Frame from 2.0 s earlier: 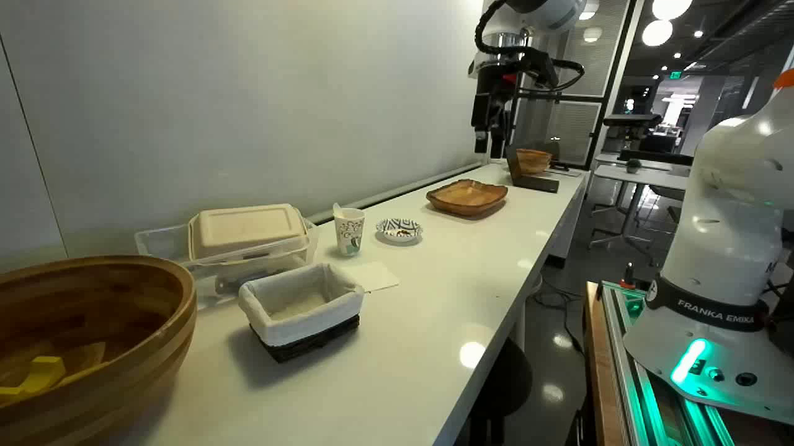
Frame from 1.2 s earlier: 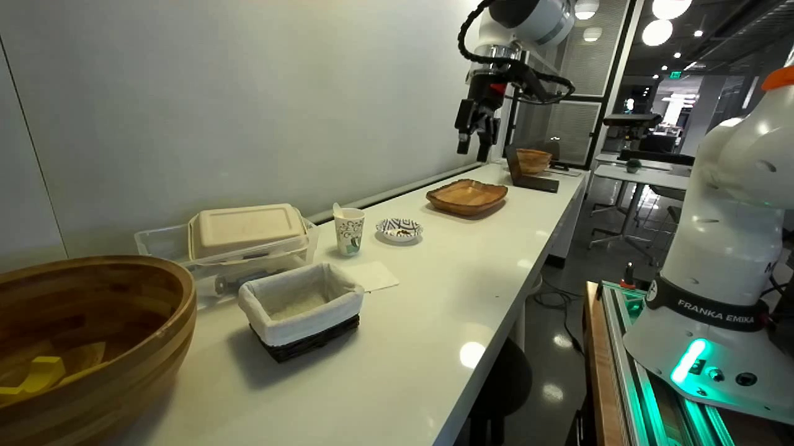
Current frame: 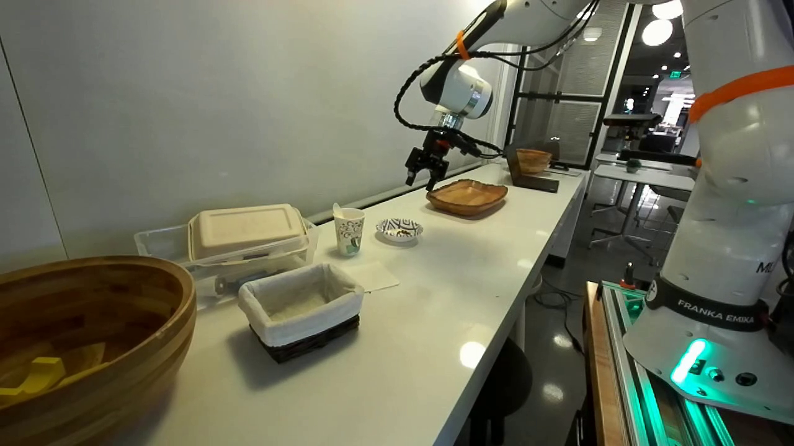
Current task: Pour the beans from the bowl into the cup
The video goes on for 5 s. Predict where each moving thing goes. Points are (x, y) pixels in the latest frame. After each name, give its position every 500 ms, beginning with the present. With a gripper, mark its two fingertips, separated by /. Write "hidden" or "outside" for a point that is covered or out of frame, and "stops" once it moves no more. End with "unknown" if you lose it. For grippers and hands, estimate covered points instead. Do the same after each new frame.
patterned paper bowl: (398, 230) (398, 230) (398, 230) (398, 230) (398, 230) (398, 230) (398, 230) (398, 230) (393, 231) (387, 230) (384, 221)
dark brown beans: (403, 233) (403, 233) (403, 233) (403, 233) (403, 233) (403, 233) (403, 233) (403, 233) (398, 235) (391, 235) (387, 226)
gripper: (428, 191)/(410, 186) (428, 190)/(413, 188) (419, 199)/(411, 204) (414, 204)/(406, 210) (410, 210)/(403, 216) (412, 216)/(405, 221) (407, 222)/(400, 224) (407, 227)/(401, 227) (402, 228)/(398, 227) (395, 226)/(394, 225) (393, 222)/(392, 222)

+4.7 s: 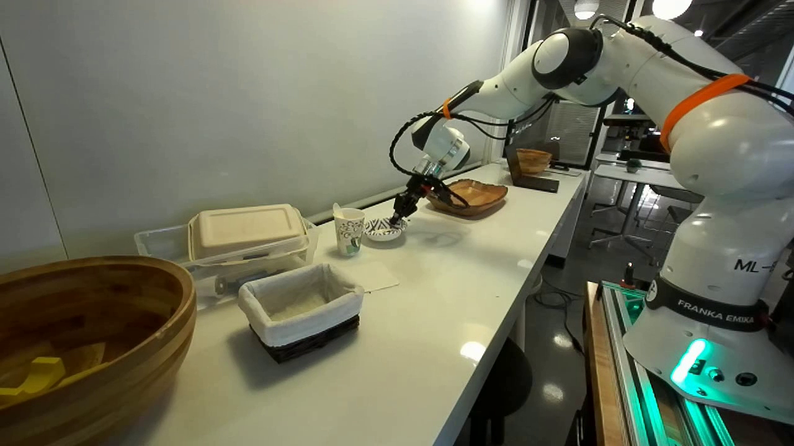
patterned paper bowl: (383, 229) (385, 214) (386, 197) (376, 182) (362, 176) (348, 177) (344, 174) (345, 172) (342, 171) (339, 174) (331, 169)
dark brown beans: (387, 234) (388, 219) (387, 203) (375, 192) (358, 189) (345, 191) (342, 188) (342, 187) (340, 186) (336, 189) (328, 185)
gripper: (393, 225)/(393, 225) (393, 214)/(392, 214) (395, 190)/(395, 190) (386, 170)/(386, 170) (367, 162)/(367, 163) (351, 163)/(351, 164) (349, 156)/(349, 156) (350, 155)/(350, 156) (347, 154)/(347, 154) (342, 155)/(342, 156) (333, 150)/(333, 150)

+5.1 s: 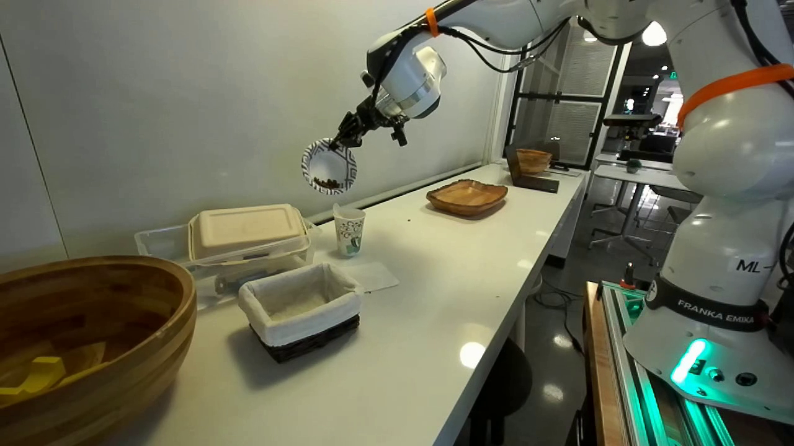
patterned paper bowl: (329, 167) (333, 171) (338, 175) (341, 176) (340, 175) (335, 167) (333, 168) (333, 172) (338, 173) (343, 174) (347, 174)
dark brown beans: (326, 183) (331, 188) (336, 192) (339, 193) (339, 191) (334, 184) (331, 185) (332, 189) (337, 190) (343, 191) (347, 192)
gripper: (331, 147)/(331, 148) (333, 150)/(333, 151) (340, 156)/(340, 156) (343, 156)/(343, 156) (343, 154)/(343, 155) (338, 145)/(338, 146) (335, 146)/(335, 147) (335, 149)/(335, 150) (339, 150)/(339, 151) (343, 150)/(343, 151) (349, 152)/(349, 153)

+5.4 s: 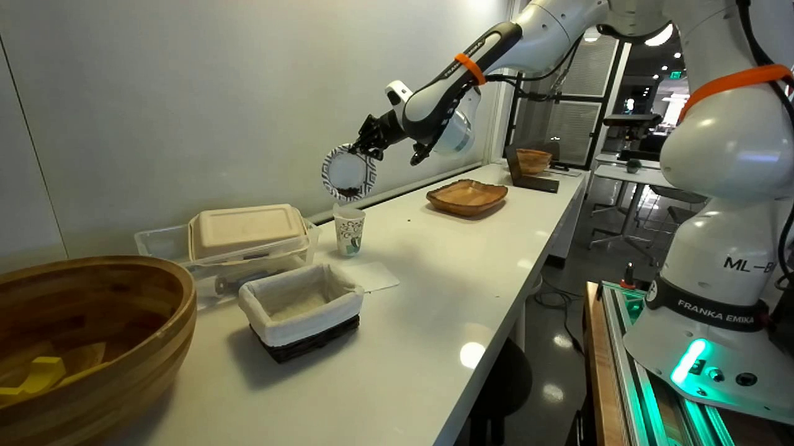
patterned paper bowl: (349, 173) (347, 172) (345, 171) (343, 170) (341, 169) (337, 166) (335, 167) (334, 166) (335, 170) (336, 159) (361, 139)
gripper: (350, 150)/(350, 151) (347, 150)/(347, 151) (347, 149)/(347, 150) (345, 148)/(345, 149) (342, 147)/(342, 148) (339, 143)/(339, 144) (336, 144)/(336, 145) (333, 142)/(334, 143) (335, 146)/(335, 148) (338, 138)/(338, 139) (367, 116)/(367, 117)

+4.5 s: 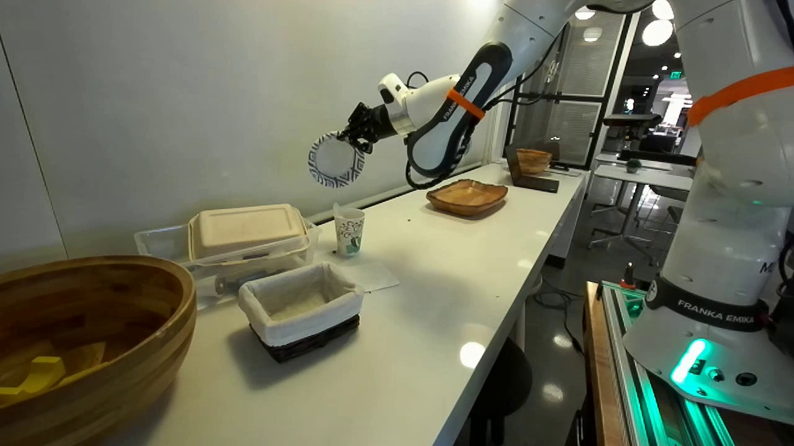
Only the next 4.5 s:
patterned paper bowl: (336, 159) (363, 138) (386, 141) (397, 141) (399, 150) (414, 178) (430, 207) (431, 225) (423, 235) (417, 244)
gripper: (338, 136)/(338, 137) (370, 116)/(369, 117) (417, 130)/(416, 131) (410, 128)/(410, 128) (409, 138)/(409, 138) (427, 174)/(427, 174) (447, 207)/(446, 206) (450, 221)/(449, 221) (439, 217)/(435, 214) (438, 211)/(423, 201)

